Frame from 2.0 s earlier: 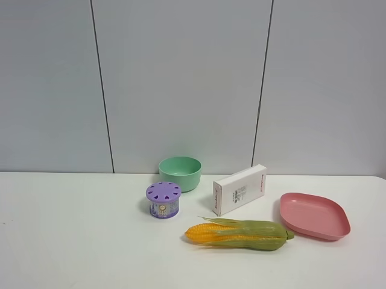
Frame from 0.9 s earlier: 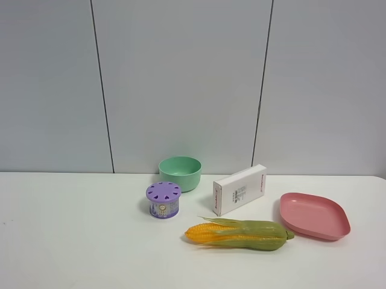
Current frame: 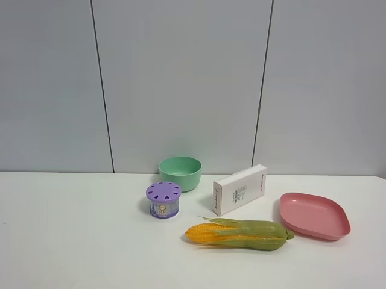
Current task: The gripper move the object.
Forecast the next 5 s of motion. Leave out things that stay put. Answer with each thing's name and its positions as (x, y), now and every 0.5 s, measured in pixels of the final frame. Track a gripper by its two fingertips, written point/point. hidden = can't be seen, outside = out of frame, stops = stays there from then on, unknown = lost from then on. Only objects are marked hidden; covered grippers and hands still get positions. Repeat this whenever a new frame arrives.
purple air freshener can: (163, 200) (163, 200) (163, 200) (163, 200) (163, 200) (163, 200) (163, 200) (170, 174) (181, 122) (219, 68) (283, 106)
black robot gripper: outside (152, 150)/(150, 148) (176, 194)/(165, 182) (173, 202)/(162, 187) (170, 211)/(158, 193) (170, 215)/(158, 197) (170, 219)/(159, 201) (178, 194)/(165, 178) (193, 142)/(175, 128) (234, 87)/(208, 77) (301, 124)/(276, 112)

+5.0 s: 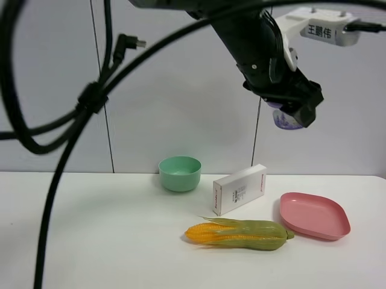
purple air freshener can: (288, 110) (305, 140) (311, 173) (311, 186) (311, 199) (311, 202) (309, 208) (308, 212) stops
black robot gripper: (306, 127)/(282, 115) (319, 159)/(297, 148) (321, 197)/(301, 182) (320, 213)/(301, 196) (319, 228)/(301, 210) (318, 232)/(301, 213) (320, 232)/(299, 211) (322, 214)/(295, 190) (256, 147)/(225, 120) (134, 97)/(106, 76) (6, 101)/(0, 80)

